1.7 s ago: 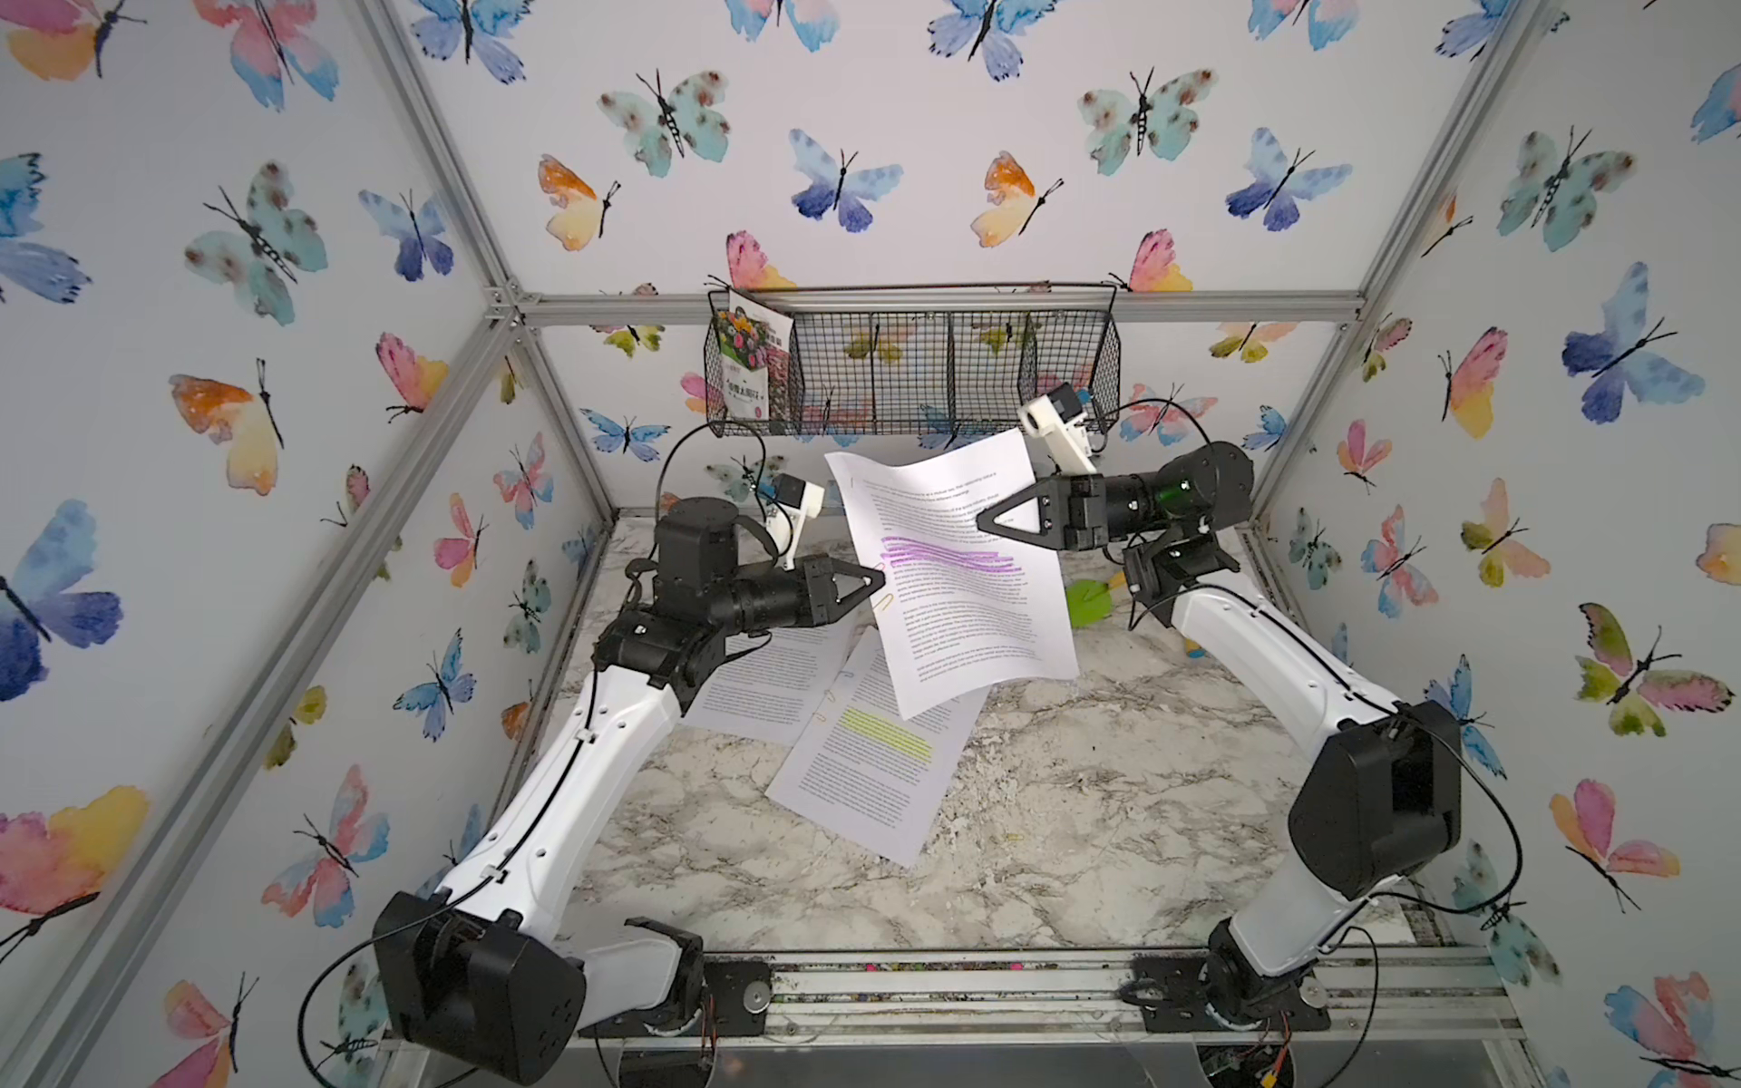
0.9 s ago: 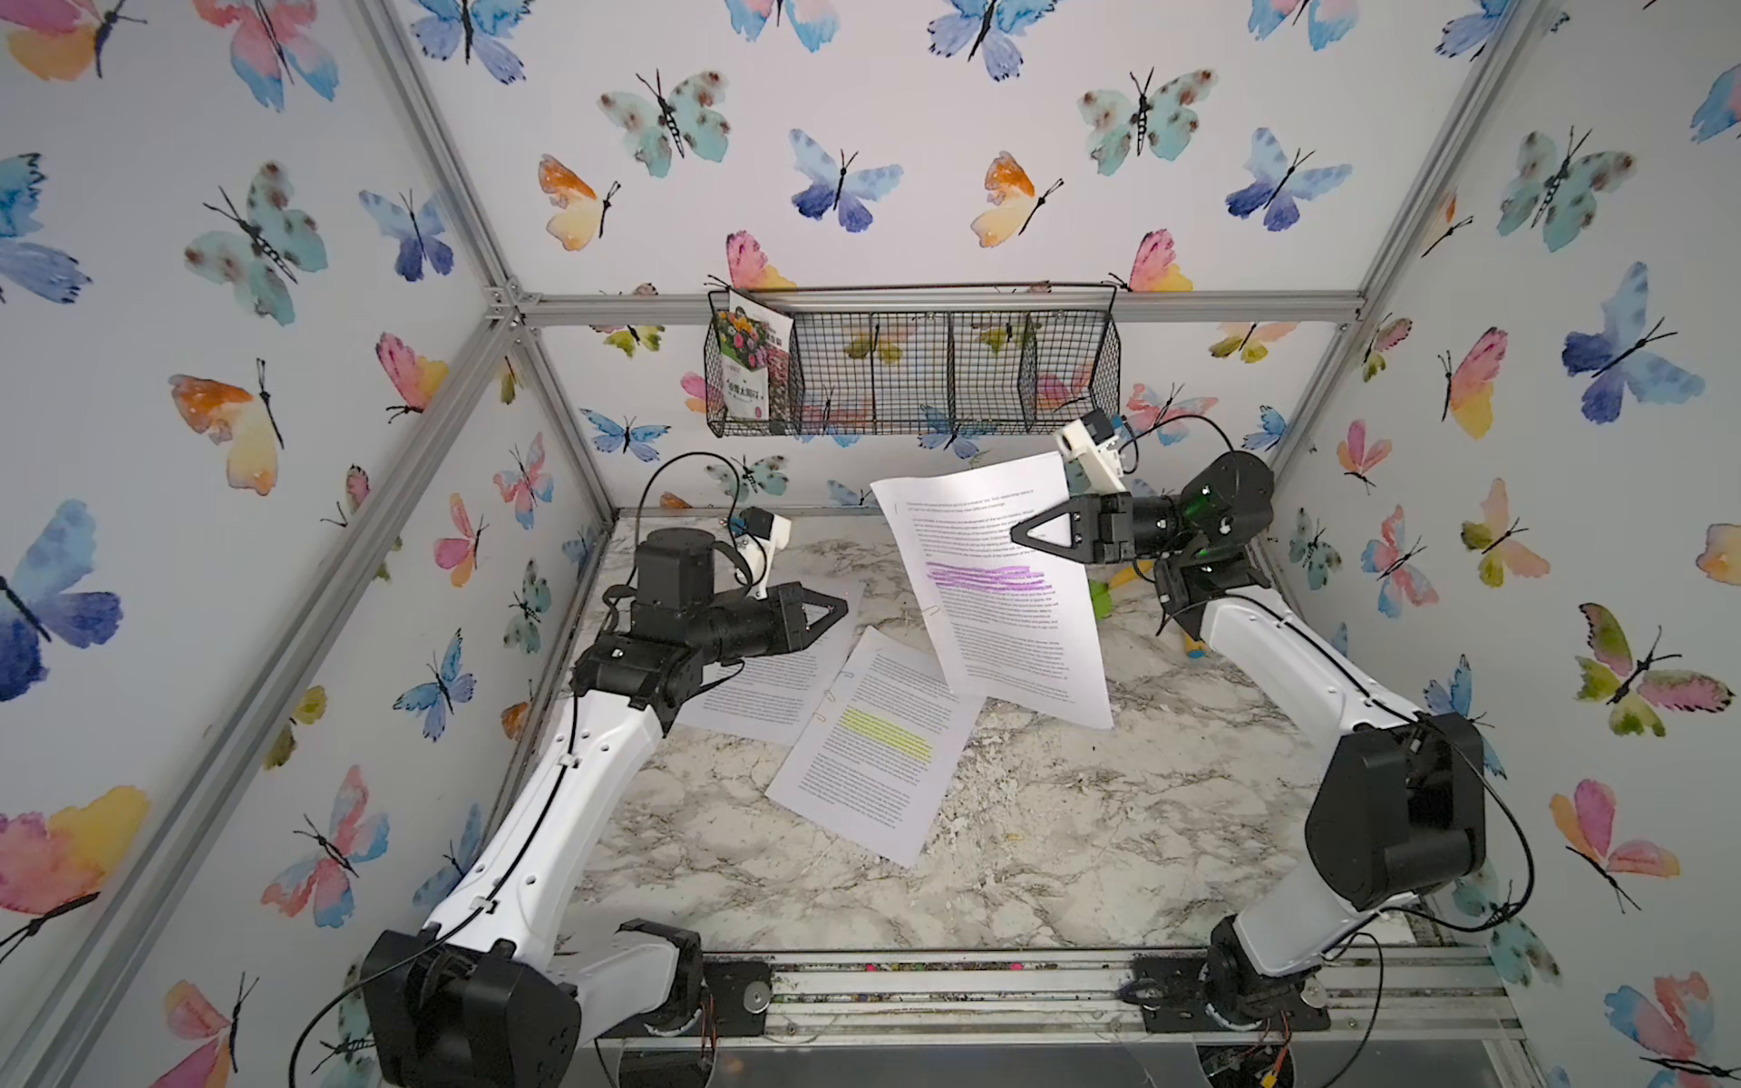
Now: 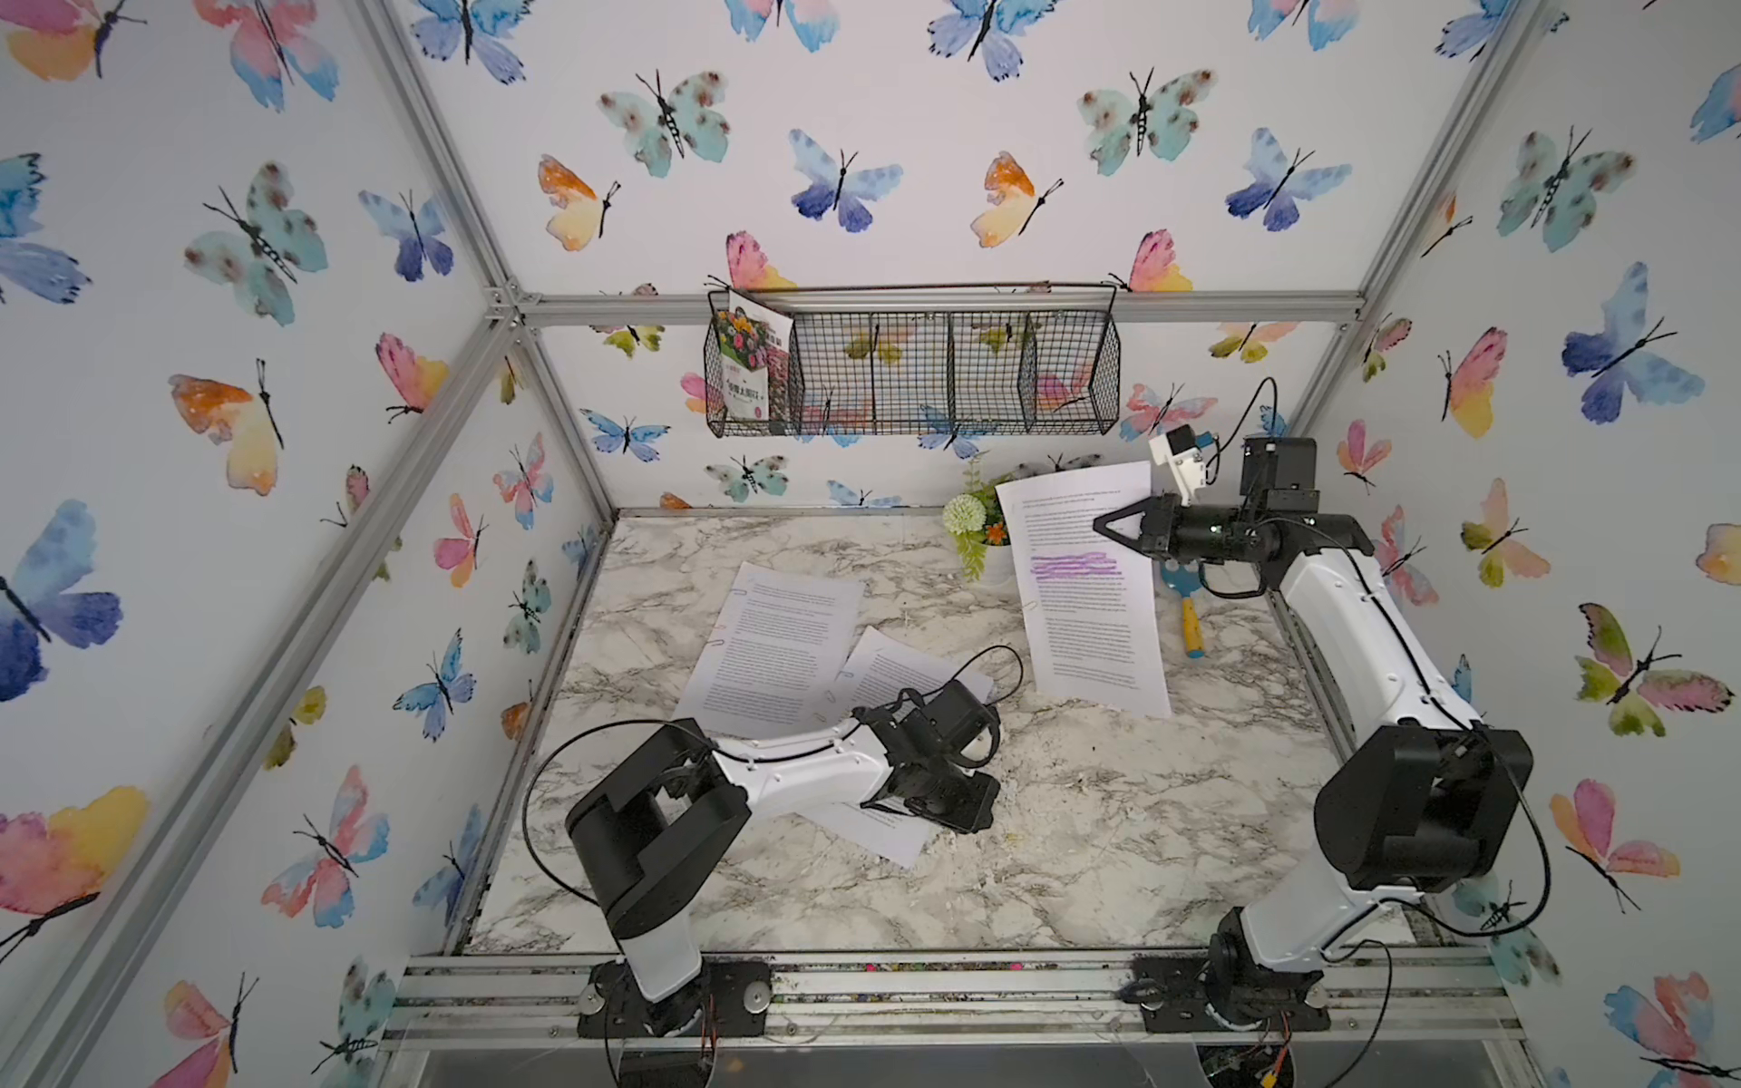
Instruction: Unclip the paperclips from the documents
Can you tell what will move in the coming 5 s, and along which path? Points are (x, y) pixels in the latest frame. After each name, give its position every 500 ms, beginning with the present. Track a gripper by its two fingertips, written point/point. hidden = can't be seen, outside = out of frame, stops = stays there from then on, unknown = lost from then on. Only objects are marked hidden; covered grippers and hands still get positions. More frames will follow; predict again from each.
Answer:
purple-highlighted document: (1085, 588) (1084, 591) (1050, 587) (988, 575) (968, 588) (955, 592) (946, 569) (937, 561) (936, 555) (930, 544) (933, 536)
yellow paperclip: (1026, 617) (1027, 621) (991, 613) (922, 596) (893, 620) (878, 627) (864, 614) (853, 619) (853, 613) (849, 607) (854, 582)
robot's left gripper: (986, 822)/(989, 823) (988, 805)/(1008, 812) (947, 624)/(974, 630) (763, 542)/(811, 529) (773, 553)/(814, 544) (794, 554)/(829, 547) (809, 583)/(843, 580) (833, 589)/(864, 590) (820, 589)/(854, 591) (810, 603)/(846, 605) (785, 608)/(829, 614)
robot's right gripper: (1094, 525)/(1095, 525) (1096, 534)/(1096, 534) (1045, 522)/(1046, 522) (1004, 516)/(1004, 516) (981, 535)/(981, 534) (975, 541)/(975, 540) (973, 513)/(973, 513) (969, 491)/(969, 491) (973, 483)/(972, 483) (968, 472)/(967, 471) (969, 469)/(968, 469)

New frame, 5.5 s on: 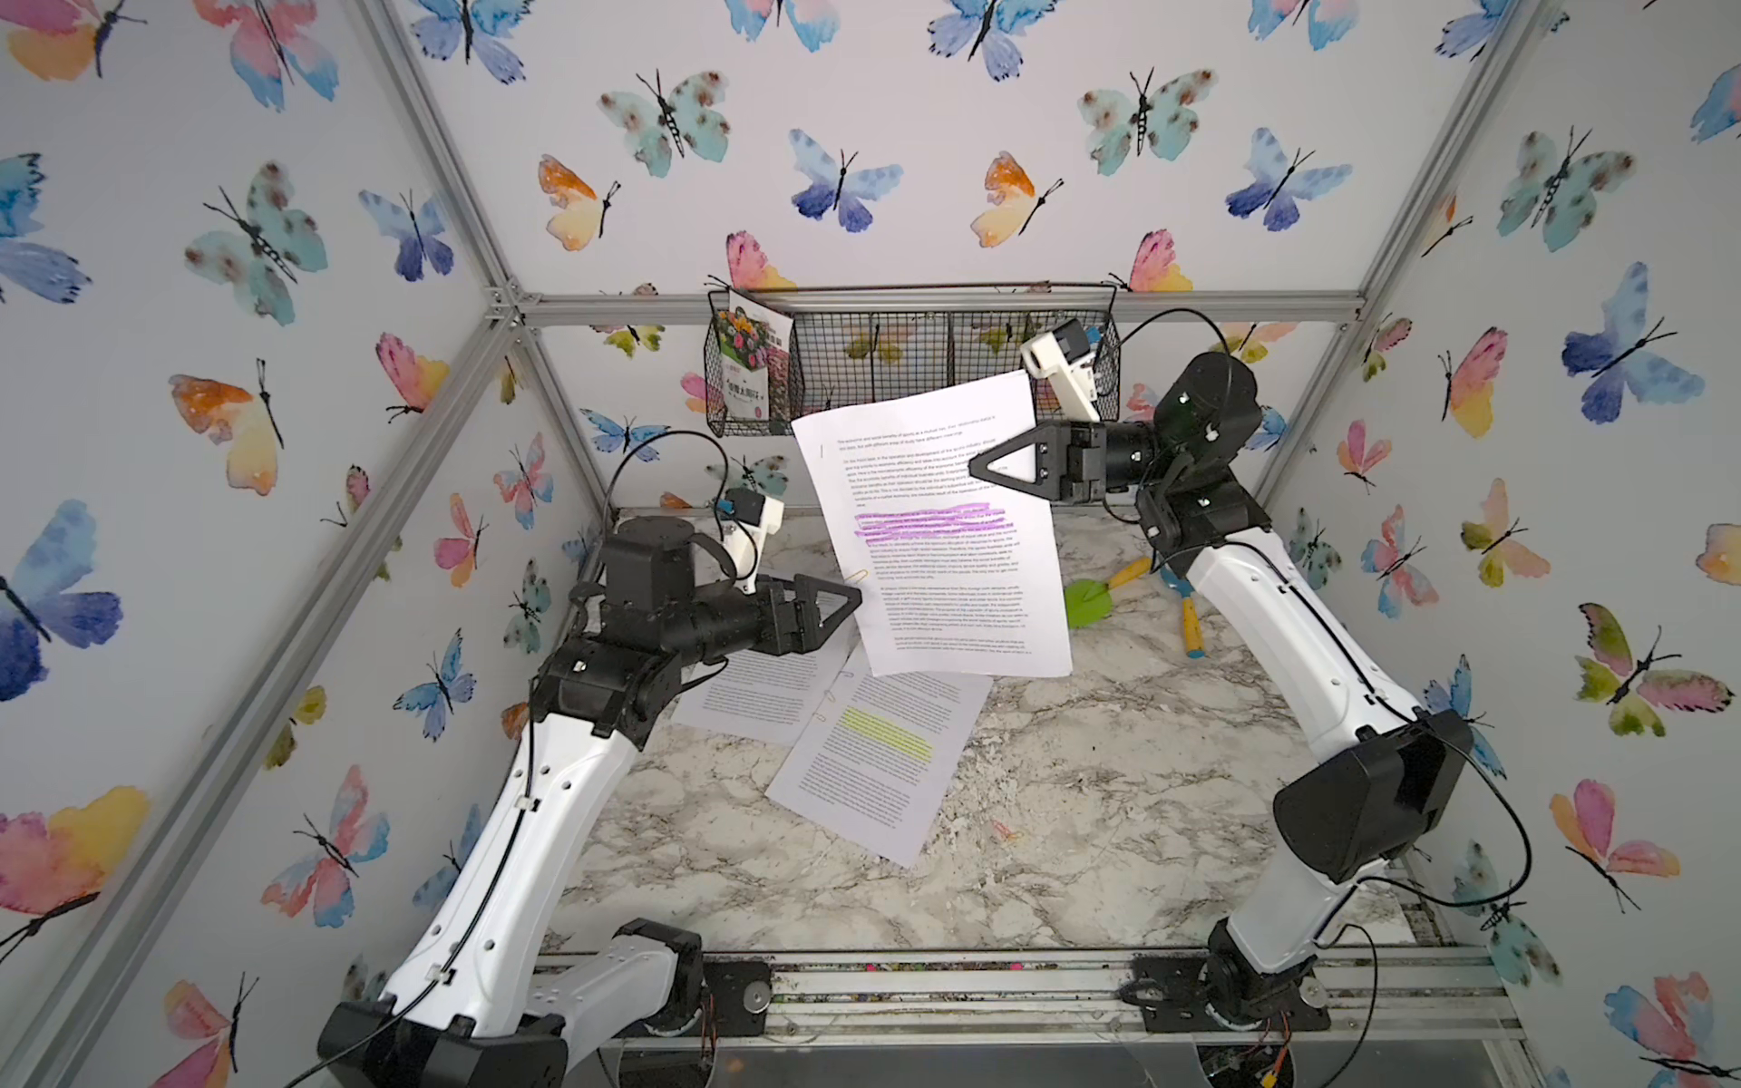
purple-highlighted document: (936, 530) (939, 528) (944, 530) (941, 536) (982, 539) (1007, 546) (1105, 562) (1105, 599) (1078, 618) (1093, 671) (1091, 694)
yellow paperclip: (857, 579) (860, 568) (868, 571) (863, 574) (869, 611) (905, 691) hidden (990, 838) stops
robot's left gripper: (812, 590)/(856, 595) (847, 565)/(881, 567) (872, 568)/(890, 568) (876, 569)/(879, 569) (863, 594)/(865, 594) (901, 690)/(903, 690) (988, 807)/(990, 808) (974, 814)/(1003, 824) (923, 673)/(958, 676) (779, 614)/(825, 600) (783, 640)/(829, 633)
robot's right gripper: (971, 468)/(970, 468) (973, 465)/(972, 465) (970, 464)/(969, 464) (972, 474)/(971, 474) (1021, 481)/(1021, 481) (1041, 480)/(1041, 480) (1107, 507)/(1108, 507) (1115, 536)/(1116, 537) (1078, 568)/(1079, 569) (1114, 606)/(1116, 607) (1160, 621)/(1193, 635)

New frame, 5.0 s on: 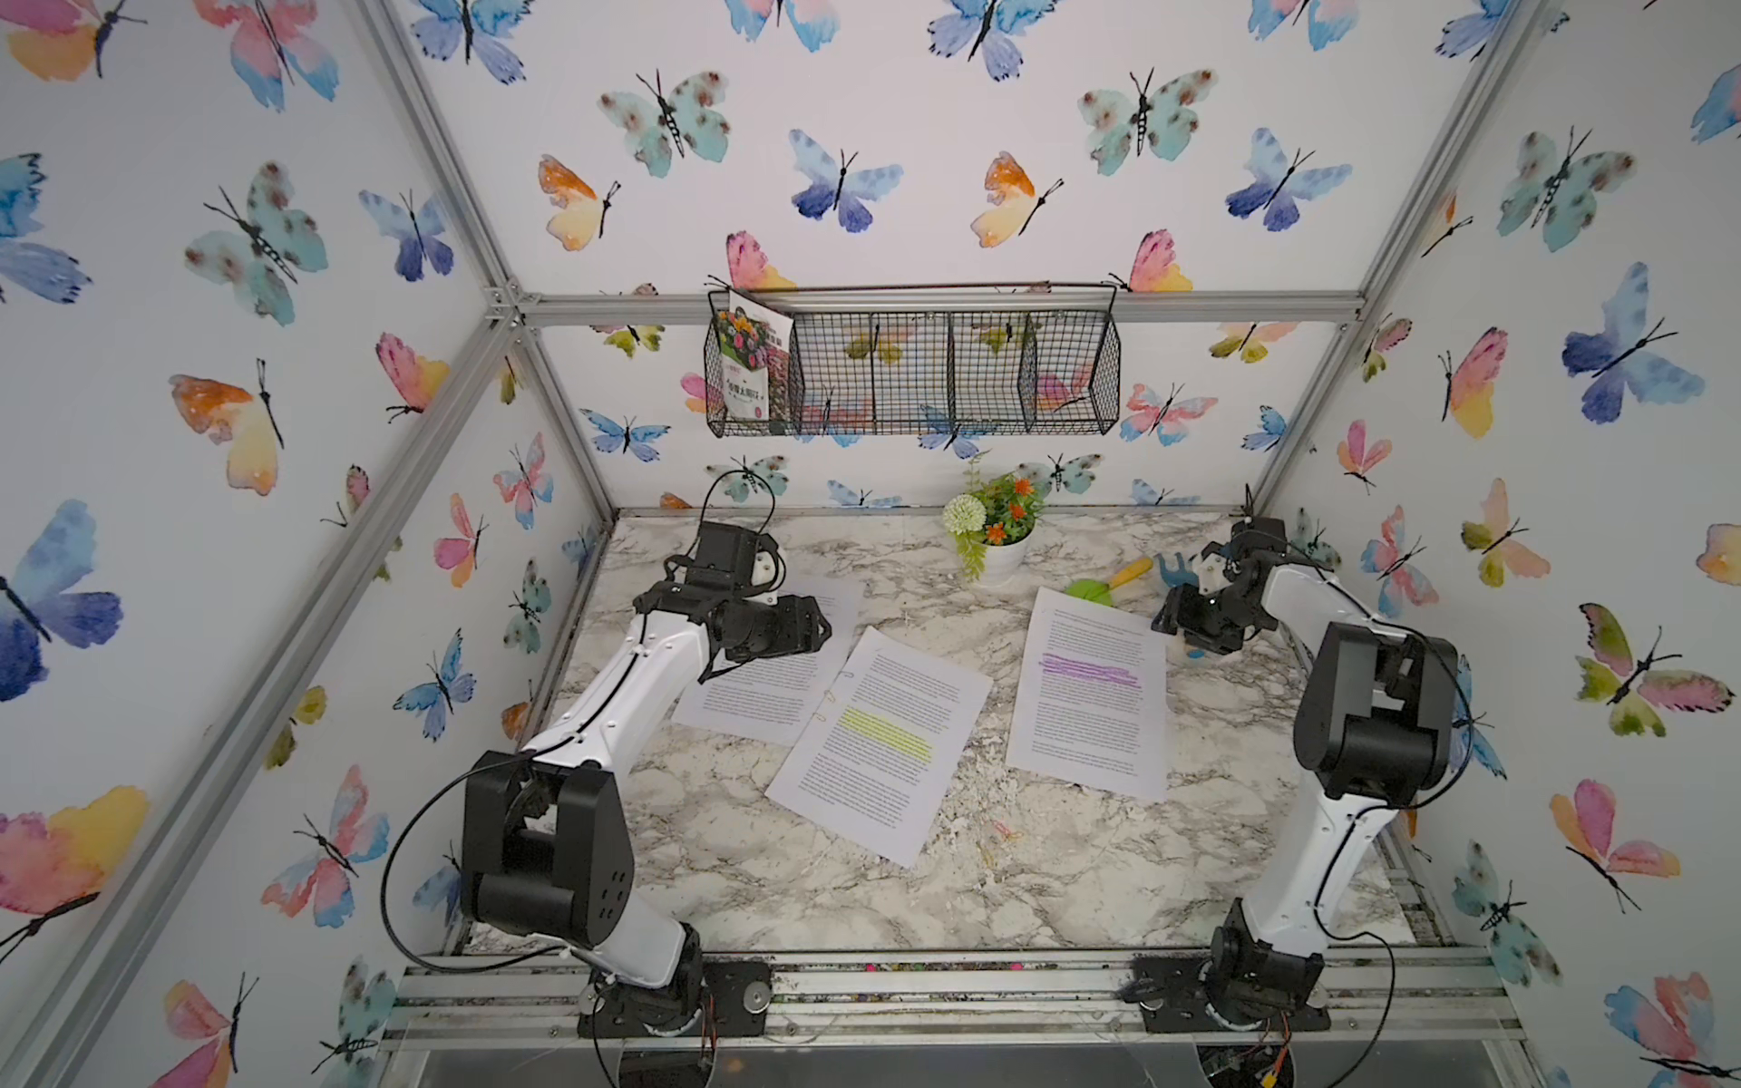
yellow-highlighted document: (881, 745) (881, 745) (881, 745) (882, 746) (883, 747) (884, 748) (882, 742) (870, 729) (819, 650) (822, 623) (844, 605)
robot's left gripper: (783, 639)/(829, 632) (788, 670)/(834, 663) (748, 746)/(800, 735) (755, 790)/(807, 774) (807, 795)/(844, 776) (820, 771)/(850, 754) (833, 776)/(835, 775) (814, 714)/(816, 714) (788, 612)/(791, 612) (813, 562)/(815, 561) (834, 534)/(836, 532)
robot's right gripper: (1155, 625)/(1188, 638) (1023, 592)/(1060, 597) (941, 710)/(971, 715) (922, 753)/(940, 757) (914, 755)/(923, 757) (914, 755)/(921, 757) (913, 755)/(920, 757) (899, 740)/(923, 741) (890, 689)/(912, 699) (898, 680)/(910, 732) (890, 626)/(878, 689)

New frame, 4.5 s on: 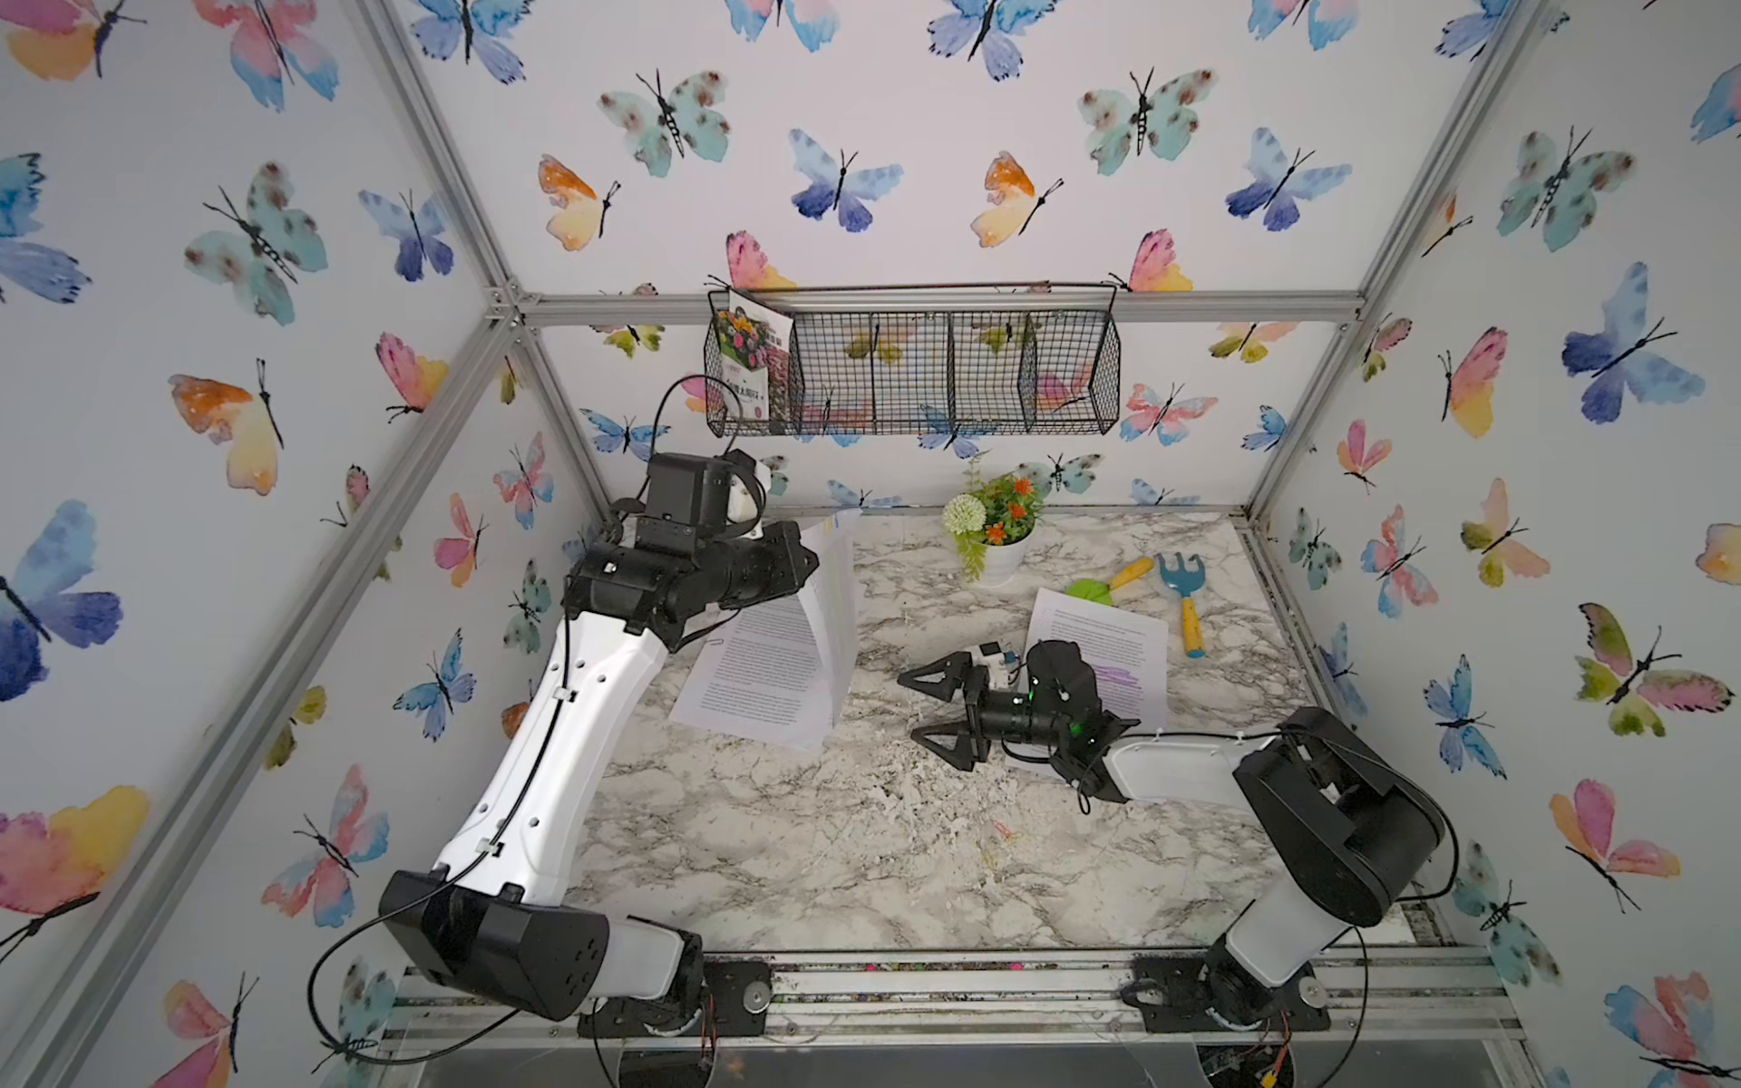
yellow-highlighted document: (822, 623) (844, 605) (864, 592) (875, 601) (882, 608) (888, 622) (893, 639) (903, 641) (925, 626) (937, 633) (941, 604)
blue paperclip: hidden hidden hidden hidden (824, 547) (823, 559) (822, 575) (822, 595) (845, 594) (835, 603) (830, 583)
robot's left gripper: (813, 562)/(815, 561) (834, 534)/(836, 532) (841, 543)/(842, 541) (831, 576)/(832, 574) (826, 597)/(828, 595) (829, 625)/(830, 623) (837, 642)/(838, 640) (845, 666)/(846, 665) (818, 680)/(862, 653) (773, 599)/(818, 579) (781, 593)/(825, 605)
robot's right gripper: (899, 680)/(910, 732) (890, 626)/(878, 689) (915, 590)/(889, 644) (936, 591)/(910, 626) (952, 585)/(933, 614) (933, 593)/(924, 615) (944, 593)/(935, 617) (943, 594)/(942, 596) (930, 572)/(929, 573) (940, 574)/(940, 574) (951, 548)/(950, 548)

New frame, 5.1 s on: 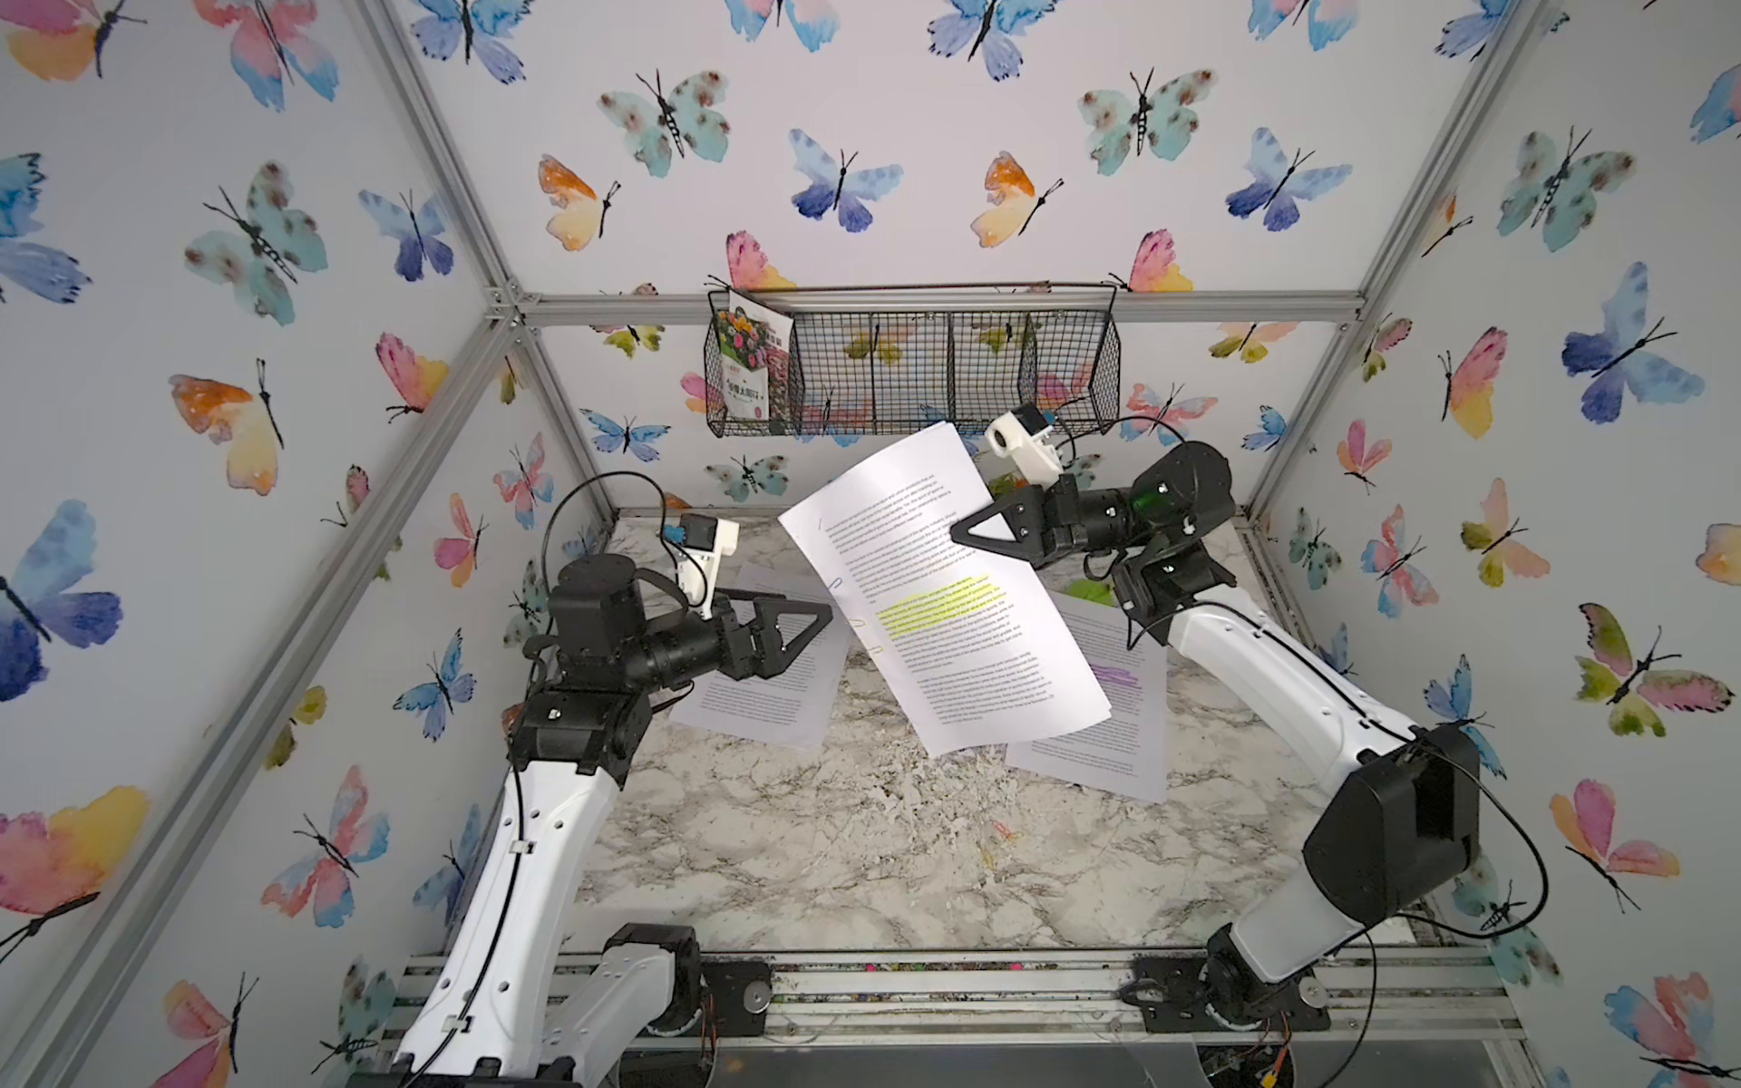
yellow-highlighted document: (941, 596) (914, 592) (918, 612) (924, 623) (934, 617) (973, 604) (1008, 592) (1045, 597) (1055, 611) (1051, 615) (1009, 615)
blue paperclip: (830, 577) (795, 589) (804, 602) (809, 603) (819, 597) (826, 600) (855, 723) hidden (947, 879) stops
robot's left gripper: (787, 599)/(828, 610) (848, 577)/(857, 583) (833, 582)/(850, 586) (835, 585)/(840, 585) (836, 592)/(837, 592) (831, 596)/(832, 596) (845, 713)/(847, 713) (907, 830)/(910, 830) (909, 837)/(945, 846) (886, 720)/(926, 723) (896, 618)/(941, 629)
robot's right gripper: (952, 535)/(951, 535) (930, 529)/(929, 530) (947, 541)/(946, 542) (950, 549)/(949, 550) (961, 540)/(960, 541) (991, 542)/(990, 543) (1034, 525)/(1033, 526) (1059, 536)/(1059, 536) (1057, 558)/(1057, 559) (1056, 559)/(1056, 560) (1009, 550)/(1008, 550)

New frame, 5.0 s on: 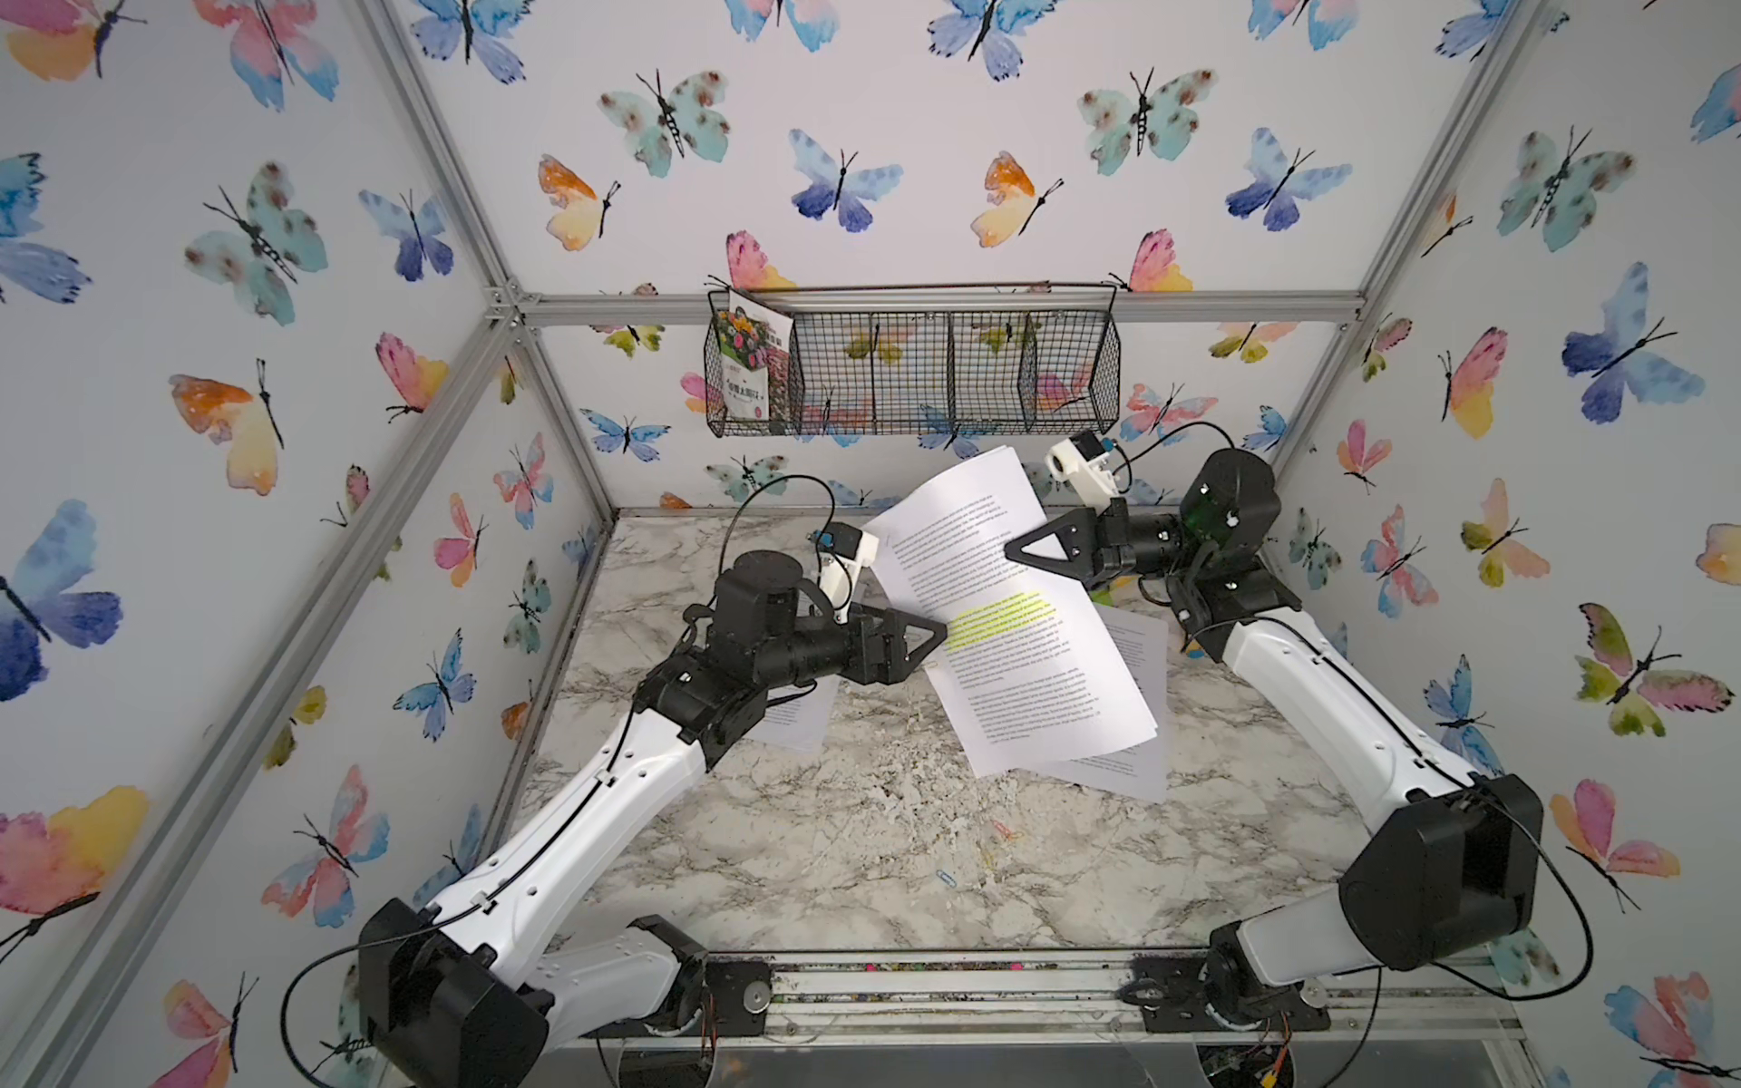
yellow-highlighted document: (1009, 615) (995, 609) (978, 608) (968, 611) (960, 624) (1002, 620) (1055, 615) (1043, 637) (1042, 623) (1004, 599) (982, 593)
robot's left gripper: (896, 618)/(941, 629) (885, 631)/(925, 645) (908, 635)/(911, 637) (882, 634)/(885, 635) (870, 644)/(871, 644) (850, 722)/(852, 722) (894, 841)/(896, 841) (895, 852)/(927, 860) (901, 763)/(937, 774) (905, 629)/(944, 640) (915, 630)/(937, 641)
robot's right gripper: (1009, 550)/(1008, 550) (997, 544)/(996, 545) (995, 541)/(994, 542) (991, 549)/(990, 550) (988, 560)/(987, 561) (1028, 556)/(1027, 557) (1054, 560)/(1053, 561) (1050, 577)/(1050, 578) (1048, 566)/(1048, 568) (1009, 543)/(1008, 544) (994, 526)/(993, 527)

